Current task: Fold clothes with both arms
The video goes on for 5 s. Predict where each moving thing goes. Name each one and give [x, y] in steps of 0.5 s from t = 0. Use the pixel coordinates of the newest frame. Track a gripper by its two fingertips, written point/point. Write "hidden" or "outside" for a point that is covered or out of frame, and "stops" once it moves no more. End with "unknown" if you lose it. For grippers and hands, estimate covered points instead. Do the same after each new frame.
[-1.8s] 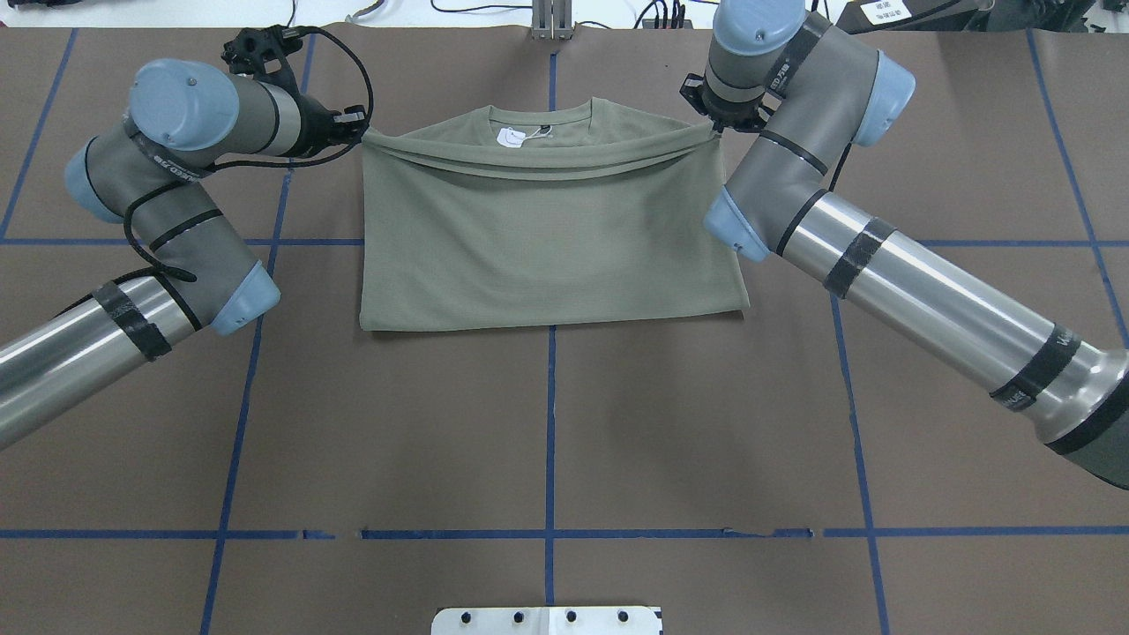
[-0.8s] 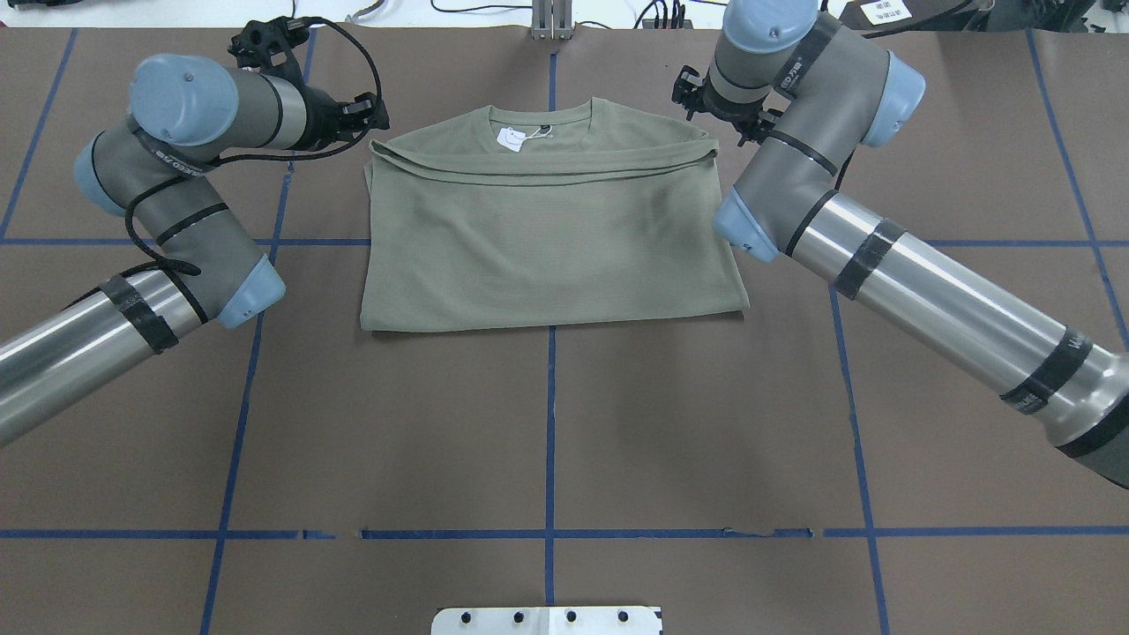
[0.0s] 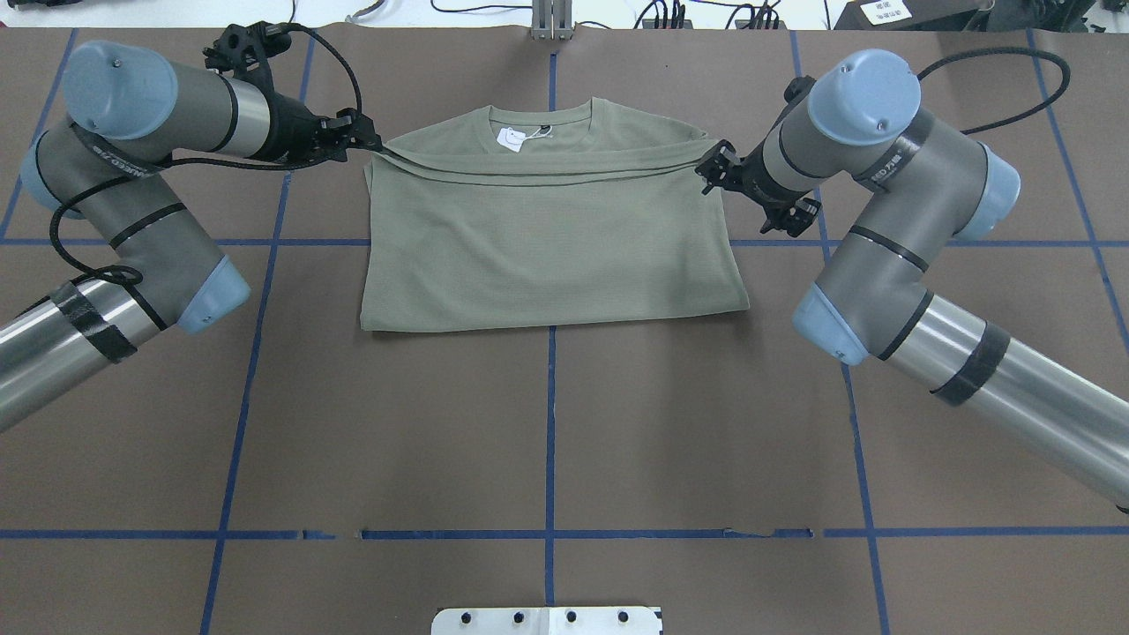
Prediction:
olive green T-shirt: [552, 224] [552, 224] [552, 224] [552, 224] [552, 224] [552, 224] [552, 224] [552, 224] [571, 244] [592, 265] [621, 307]
robot's left gripper: [348, 155]/[380, 146] [344, 154]/[376, 145] [342, 153]/[375, 145] [341, 152]/[374, 144] [338, 148]/[371, 139] [332, 141]/[365, 132] [333, 138]/[366, 128] [331, 138]/[364, 129] [329, 139]/[362, 130] [321, 144]/[354, 134] [314, 151]/[347, 141]
robot's right gripper: [708, 193]/[760, 228] [705, 238]/[755, 277] [714, 268]/[762, 307] [717, 282]/[761, 317] [733, 297]/[755, 314] [742, 307]/[742, 307] [744, 308]/[744, 308] [747, 309]/[747, 309] [766, 320]/[766, 320] [781, 386]/[781, 386] [808, 467]/[808, 467]

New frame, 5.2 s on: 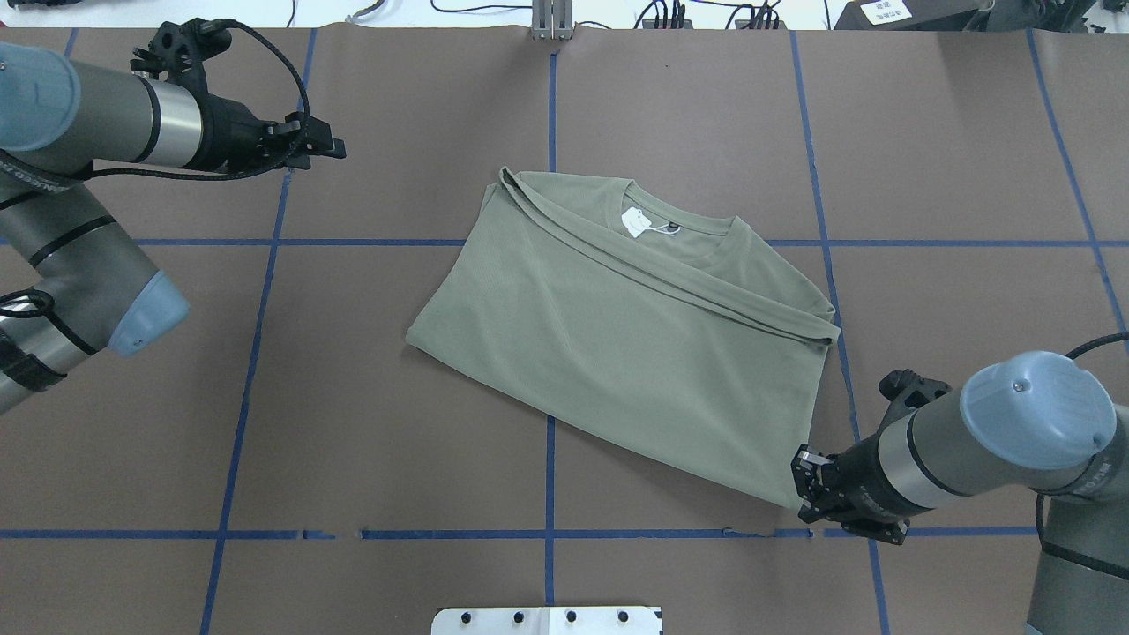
olive green T-shirt: [635, 330] [664, 391] [677, 421] [679, 429] [679, 429] [679, 429] [679, 429] [678, 429] [646, 409] [611, 376] [585, 340]
robot's left gripper: [311, 162]/[344, 152] [315, 188]/[347, 175] [348, 239]/[381, 218] [375, 321]/[412, 293] [406, 390]/[446, 365] [428, 400]/[465, 379] [436, 392]/[466, 375] [441, 385]/[451, 379] [415, 340]/[416, 340] [436, 208]/[438, 207] [453, 133]/[454, 133]
robot's right gripper: [805, 510]/[805, 510] [799, 621]/[799, 621] outside outside [750, 440]/[810, 495] [751, 364]/[807, 419] [752, 368]/[808, 422] [751, 370]/[806, 424] [750, 369]/[806, 423] [752, 366]/[807, 420] [750, 345]/[804, 400]

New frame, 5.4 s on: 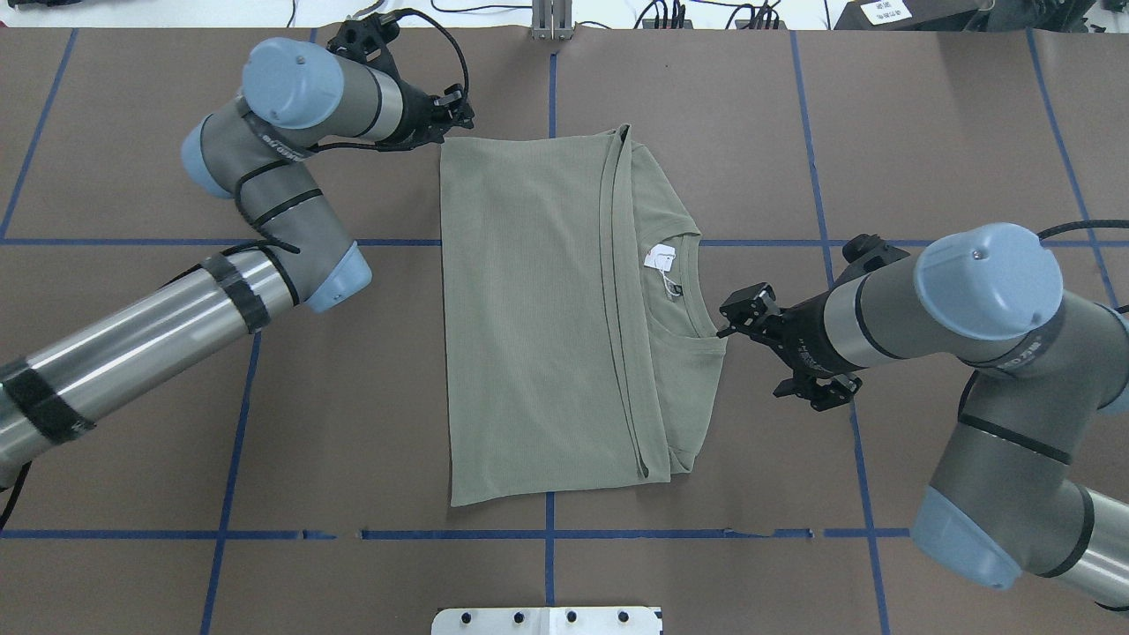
robot's left gripper: [446, 137]/[466, 128] [386, 190]/[416, 175] [364, 205]/[394, 190] [356, 211]/[386, 197] [355, 212]/[386, 197] [355, 213]/[386, 198] [355, 213]/[386, 198] [356, 213]/[387, 198] [358, 212]/[389, 197] [351, 215]/[381, 200] [339, 222]/[370, 207]
robot's right gripper: [724, 335]/[776, 388] [643, 366]/[704, 401] [630, 433]/[701, 433] [634, 455]/[702, 439] [633, 453]/[699, 434] [633, 450]/[697, 429] [636, 449]/[700, 428] [670, 444]/[735, 423] [738, 442]/[804, 415] [682, 420]/[746, 393] [639, 400]/[700, 374]

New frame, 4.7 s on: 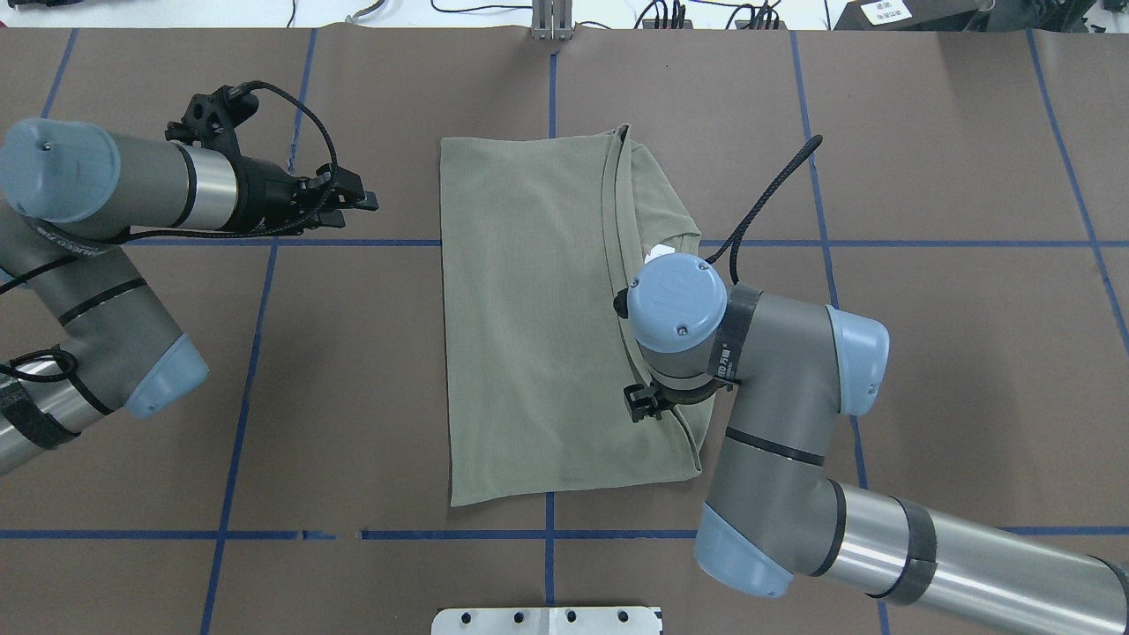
robot's left gripper: [345, 219]/[375, 204] [339, 222]/[370, 207] [339, 223]/[370, 207] [339, 223]/[369, 207] [338, 224]/[369, 209] [337, 235]/[368, 220] [338, 236]/[368, 221] [335, 243]/[370, 226] stops
robot's right gripper: [660, 412]/[723, 385] [639, 398]/[699, 372] [672, 370]/[731, 343] [738, 367]/[799, 338] [665, 320]/[725, 294] [630, 301]/[693, 286] [631, 341]/[693, 368] [646, 360]/[693, 410] [660, 389]/[704, 438] [664, 404]/[704, 447] [675, 425]/[694, 446]

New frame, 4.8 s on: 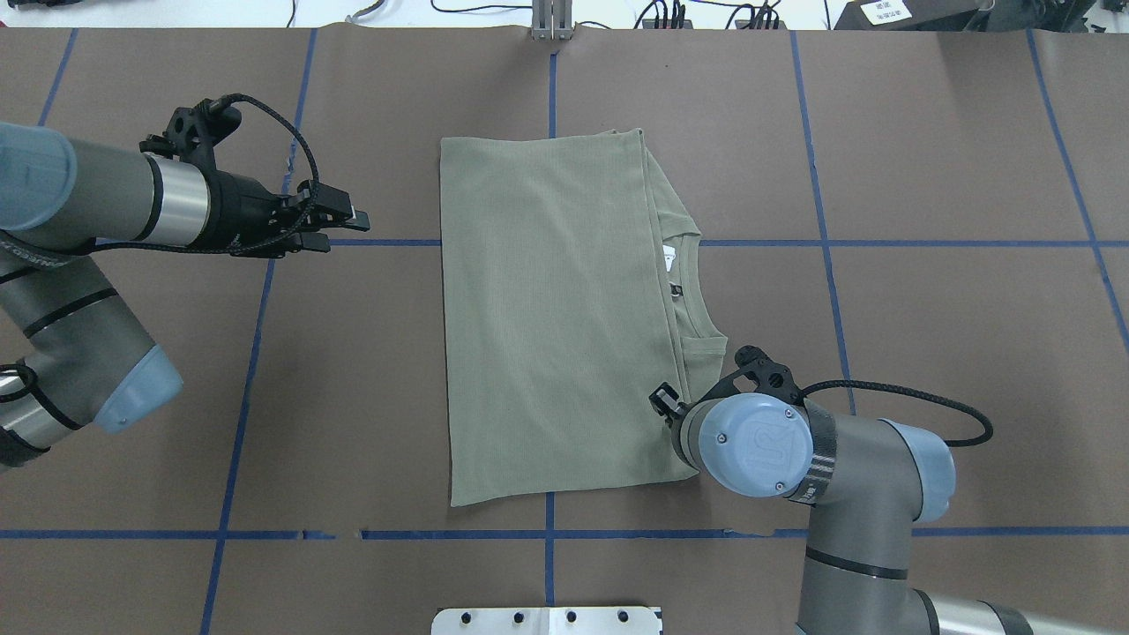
robot's left gripper: [330, 244]/[367, 225] [331, 243]/[367, 224] [331, 243]/[367, 224] [331, 241]/[367, 222] [327, 241]/[363, 222] [330, 249]/[364, 223] [386, 344]/[415, 310] [415, 452]/[449, 420] [440, 504]/[476, 475] [449, 504]/[478, 481] [460, 490]/[464, 487]
robot's right gripper: [671, 417]/[697, 445] [684, 439]/[690, 445] [677, 432]/[707, 464] [677, 438]/[706, 469] [688, 454]/[690, 457] stops

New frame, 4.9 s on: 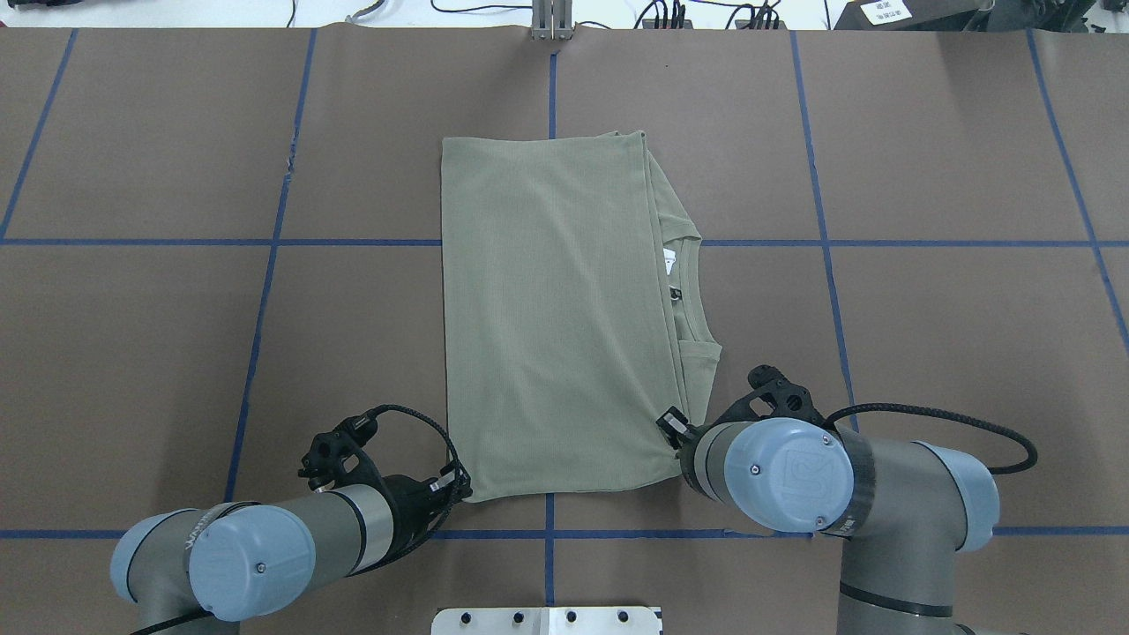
olive green T-shirt: [568, 316] [566, 322] [575, 355] [577, 321] [579, 282] [579, 267] [579, 257] stops
robot's left gripper: [458, 492]/[466, 485] [454, 488]/[455, 487] [448, 500]/[449, 498] [475, 415]/[477, 414] [459, 268]/[461, 266] [456, 208]/[457, 207] [461, 189]/[462, 187] [431, 150]/[447, 140] [372, 128]/[396, 118] [204, 109]/[230, 112] outside/[17, 60]
robot's right gripper: [684, 453]/[687, 456] [682, 456]/[684, 459] [693, 489]/[696, 492] [707, 418]/[710, 421] [701, 287]/[703, 290] [677, 205]/[679, 208] [659, 175]/[661, 177] [690, 132]/[720, 152] [766, 92]/[823, 116] [920, 84]/[984, 90] [1090, 62]/outside

